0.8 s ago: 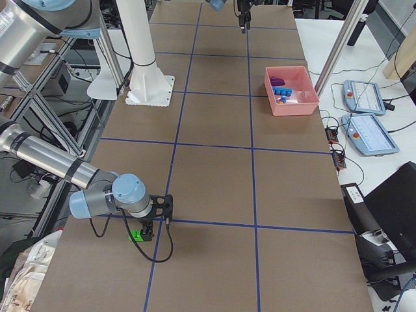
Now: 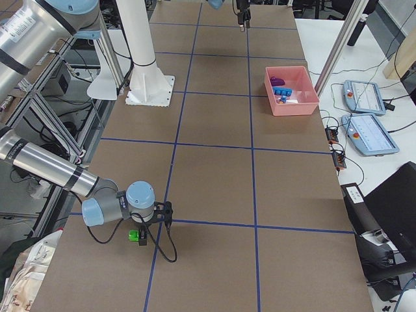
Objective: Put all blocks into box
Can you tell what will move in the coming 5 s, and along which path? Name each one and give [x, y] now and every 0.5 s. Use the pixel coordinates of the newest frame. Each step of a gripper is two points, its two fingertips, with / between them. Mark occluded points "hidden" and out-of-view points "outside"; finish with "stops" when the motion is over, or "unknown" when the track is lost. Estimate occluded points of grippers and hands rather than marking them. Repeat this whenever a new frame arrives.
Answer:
green block: [136, 236] [137, 237] [139, 236] [165, 213] [190, 191] [216, 164] [240, 129] [257, 107] [275, 85] [284, 74] [284, 77]
robot's left gripper: [247, 28]/[242, 31] [247, 28]/[242, 31] [247, 28]/[242, 31] [245, 27]/[241, 31] [245, 19]/[240, 24] [241, 1]/[236, 8] outside stops
robot's right gripper: [145, 218]/[145, 240] [141, 225]/[140, 247] [140, 231]/[141, 241] [150, 222]/[151, 230] [179, 198]/[180, 205] [218, 160]/[220, 168] [243, 119]/[244, 126] [258, 88]/[258, 94] [274, 71]/[275, 76] [290, 72]/[290, 76] [289, 74]/[288, 78]

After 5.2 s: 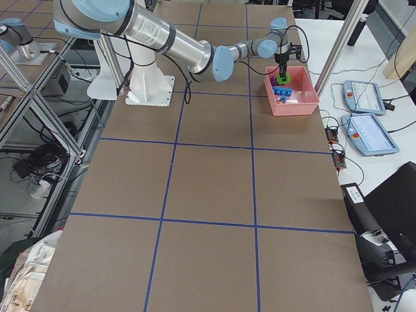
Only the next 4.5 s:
green block: [283, 79] [282, 87] [281, 94] [280, 98] stops
robot's right gripper: [285, 77]/[284, 80] [283, 75]/[282, 84] [283, 71]/[284, 79] [284, 82]/[288, 93] [277, 121]/[284, 136] [261, 170]/[272, 189] [232, 210]/[237, 233] [223, 213]/[227, 237] [220, 216]/[224, 240] [216, 219]/[219, 243]

